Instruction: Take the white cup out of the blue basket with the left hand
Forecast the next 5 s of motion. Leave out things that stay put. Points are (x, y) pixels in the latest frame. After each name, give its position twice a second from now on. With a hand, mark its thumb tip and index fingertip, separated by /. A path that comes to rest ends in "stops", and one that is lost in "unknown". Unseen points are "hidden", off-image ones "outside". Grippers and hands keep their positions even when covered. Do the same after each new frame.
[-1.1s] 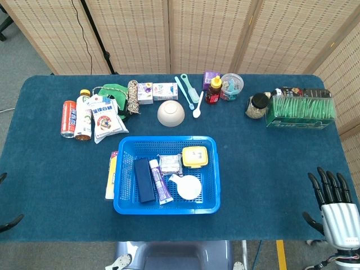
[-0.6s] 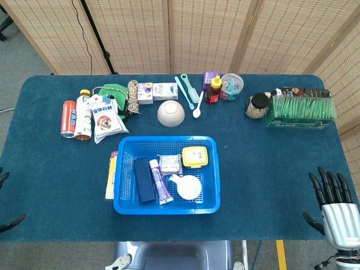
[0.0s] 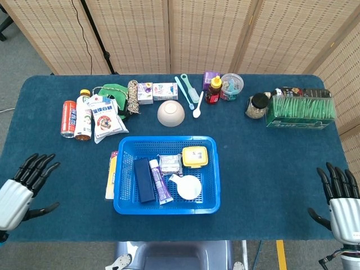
white cup: (188, 187) (188, 187) (188, 187) (188, 187) (188, 187) (188, 187) (186, 187) (188, 181) (165, 156) (113, 148) (92, 155)
left robot hand: (59, 204)/(60, 163) (113, 191)/(137, 160) (156, 192)/(184, 170) (178, 197)/(205, 180) (182, 197)/(210, 180) (183, 196)/(210, 179) (181, 195)/(203, 180) (178, 191)/(203, 171) (152, 168)/(175, 143) (101, 162)/(119, 135) (81, 168)/(97, 141)
right robot hand: (309, 209)/(318, 168) (312, 204)/(321, 164) (314, 202)/(325, 161) (315, 200)/(328, 159) (316, 200)/(329, 159) (317, 200)/(332, 159) (317, 201)/(332, 159) (317, 201)/(331, 160) (314, 201)/(328, 161) (311, 202)/(322, 161) (308, 204)/(317, 162)

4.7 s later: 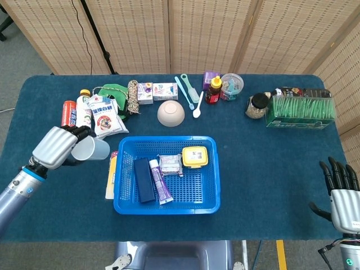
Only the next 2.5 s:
white cup: (90, 148) (93, 159) (101, 157) stops
left robot hand: (79, 163)/(95, 136) (83, 171)/(98, 145) (91, 169)/(105, 141) (83, 170)/(91, 133) (70, 177)/(71, 134) (42, 205)/(32, 164)

